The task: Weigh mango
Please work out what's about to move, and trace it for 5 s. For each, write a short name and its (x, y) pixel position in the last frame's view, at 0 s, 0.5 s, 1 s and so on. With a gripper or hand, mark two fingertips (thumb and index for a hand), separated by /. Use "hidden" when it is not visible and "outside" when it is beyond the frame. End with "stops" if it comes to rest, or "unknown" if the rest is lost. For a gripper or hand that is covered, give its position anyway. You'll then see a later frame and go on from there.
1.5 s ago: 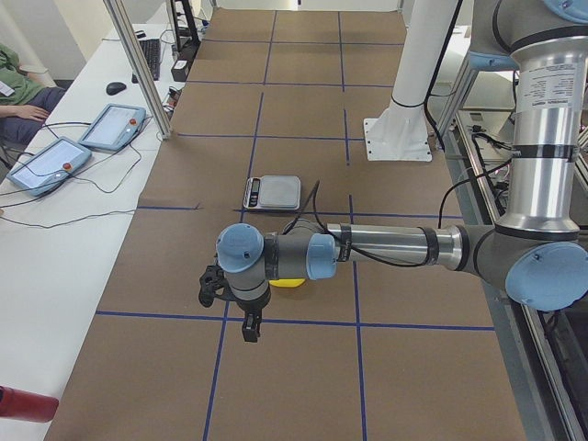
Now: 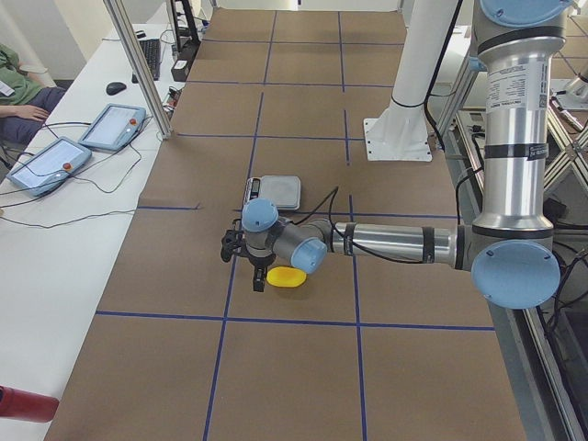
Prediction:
yellow mango: (287, 277) (287, 277) (287, 274) (286, 268) (285, 259) (270, 217) (258, 179) (266, 182) (269, 186) stops
black robot gripper: (258, 291)/(261, 278) (269, 291)/(271, 277) (277, 289)/(278, 274) (279, 280)/(280, 267) (280, 270)/(281, 258) (266, 227)/(267, 216) (254, 188)/(256, 179) (263, 191)/(264, 182) (265, 201)/(266, 192) (252, 236)/(254, 228) (239, 271)/(243, 264)

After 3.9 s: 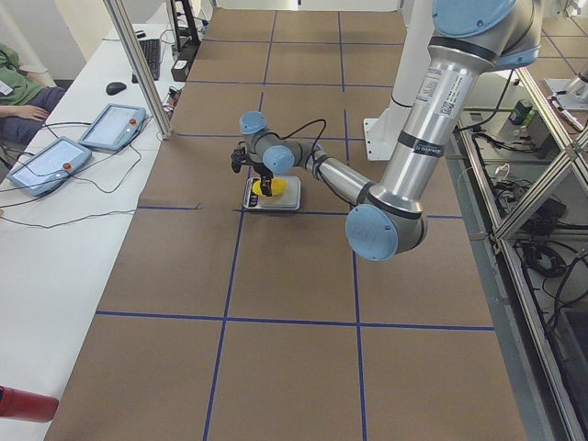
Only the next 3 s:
black robot gripper: (266, 196)/(267, 186) (254, 231)/(256, 223) (241, 266)/(245, 259) (228, 301)/(233, 295) (232, 314)/(236, 308) (237, 325)/(240, 318) (242, 335)/(245, 328)
human hand on the right: outside outside outside (67, 88)/(73, 84) (66, 75)/(71, 73) (65, 61)/(70, 62) (64, 47)/(68, 51)

